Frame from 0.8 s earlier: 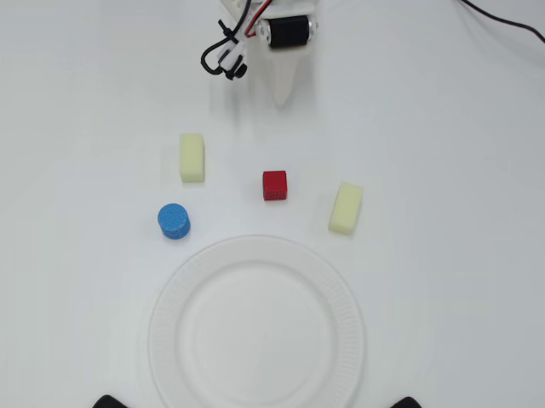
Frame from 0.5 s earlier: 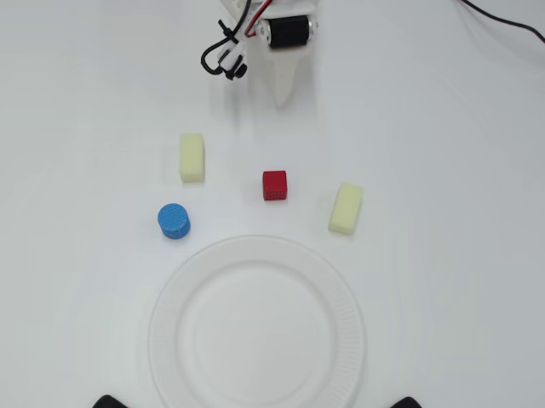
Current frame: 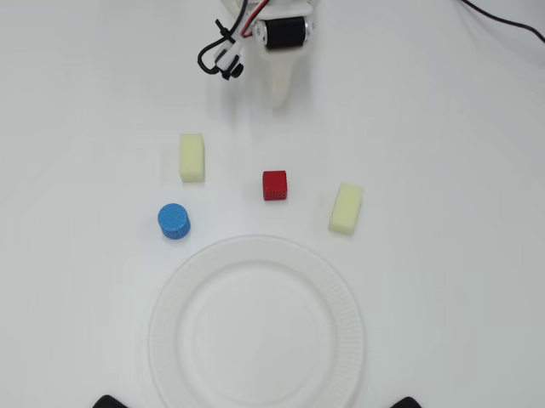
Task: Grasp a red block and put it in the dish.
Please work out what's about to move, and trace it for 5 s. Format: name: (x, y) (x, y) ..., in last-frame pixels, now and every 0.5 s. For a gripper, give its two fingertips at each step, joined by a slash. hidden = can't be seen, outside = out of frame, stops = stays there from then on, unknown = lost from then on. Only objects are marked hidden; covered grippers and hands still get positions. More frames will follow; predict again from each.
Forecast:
red block: (274, 185) (274, 185) (274, 185) (274, 184) (270, 183) (260, 204) (252, 257) (243, 293) (232, 297) (222, 298) (219, 298)
white paper plate: (256, 340) (256, 340) (256, 340) (256, 340) (256, 340) (256, 340) (256, 340) (255, 347) (255, 351) stops
white robot gripper: (277, 108)/(277, 102) (287, 140)/(285, 126) (291, 173)/(288, 149) (282, 200)/(278, 169) (275, 197)/(273, 177) (264, 215)/(263, 201) (255, 269)/(254, 254) (245, 307)/(245, 288) (251, 314)/(249, 284) (251, 309)/(249, 274) (272, 229)/(271, 203)

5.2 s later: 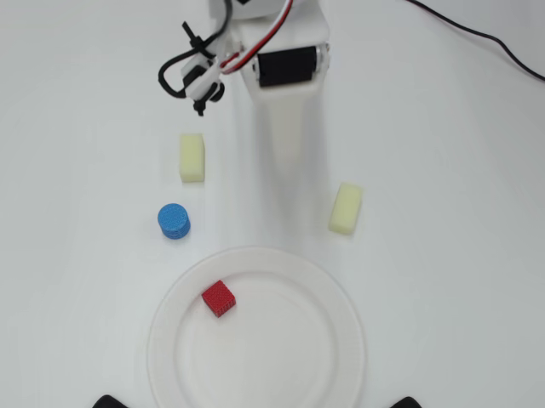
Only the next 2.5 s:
white robot gripper: (289, 178)/(287, 159) (283, 148)/(281, 134) (278, 125)/(277, 115) (280, 129)/(279, 120) (275, 112)/(275, 106) (273, 107)/(273, 102)

